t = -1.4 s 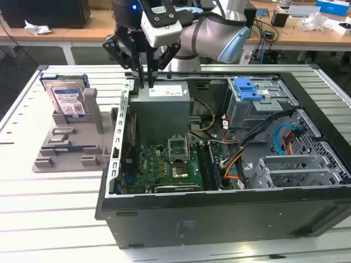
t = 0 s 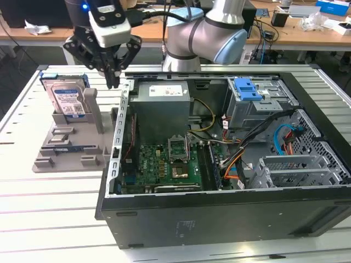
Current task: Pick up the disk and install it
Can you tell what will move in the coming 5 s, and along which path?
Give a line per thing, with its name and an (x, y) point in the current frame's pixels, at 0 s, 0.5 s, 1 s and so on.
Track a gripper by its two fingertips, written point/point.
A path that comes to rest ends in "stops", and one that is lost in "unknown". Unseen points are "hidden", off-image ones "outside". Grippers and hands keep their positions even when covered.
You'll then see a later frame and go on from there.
gripper: (120, 87)/(113, 87) (104, 87)/(104, 87) (94, 88)/(94, 88) (79, 89)/(79, 89) (68, 90)/(68, 90) (48, 88)/(48, 88) (45, 88)/(44, 88) (43, 85)/(43, 85) stops

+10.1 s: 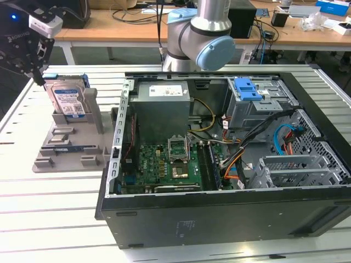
gripper: (41, 84)/(41, 84) (41, 84)/(41, 84) (41, 84)/(40, 84) (40, 84)/(40, 84) (40, 84)/(40, 84) (40, 84)/(40, 84) (39, 84)/(39, 85) (39, 84)/(39, 85) (39, 82)/(39, 82) (36, 75)/(36, 75) (36, 74)/(36, 74)

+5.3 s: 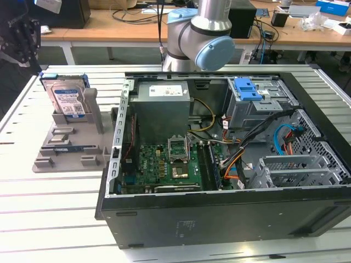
gripper: (36, 73)/(35, 75) (39, 70)/(32, 77) (38, 71)/(32, 78) (37, 72)/(33, 78) (39, 69)/(35, 76) (43, 66)/(38, 72) (47, 61)/(43, 67) (50, 58)/(46, 64) (52, 55)/(48, 61) (55, 52)/(51, 57) (57, 49)/(54, 54)

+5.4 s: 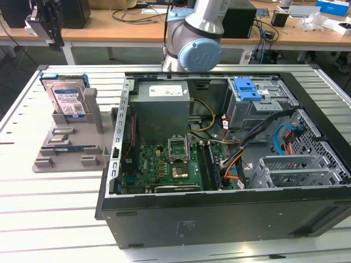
gripper: (59, 47)/(55, 52) (61, 44)/(58, 48) (63, 41)/(60, 45) (64, 38)/(62, 43) (66, 37)/(63, 41) (64, 38)/(62, 42) (62, 41)/(59, 45) (60, 45)/(57, 49) (58, 48)/(55, 52) stops

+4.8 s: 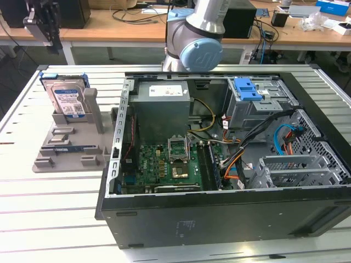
gripper: (57, 49)/(54, 54) (57, 49)/(54, 54) (57, 49)/(54, 54) (56, 53)/(52, 58) (51, 63)/(47, 68) (51, 63)/(47, 69) (52, 62)/(46, 71) (54, 67)/(48, 75) (55, 70)/(50, 79) (57, 75)/(52, 83) (58, 78)/(54, 87)

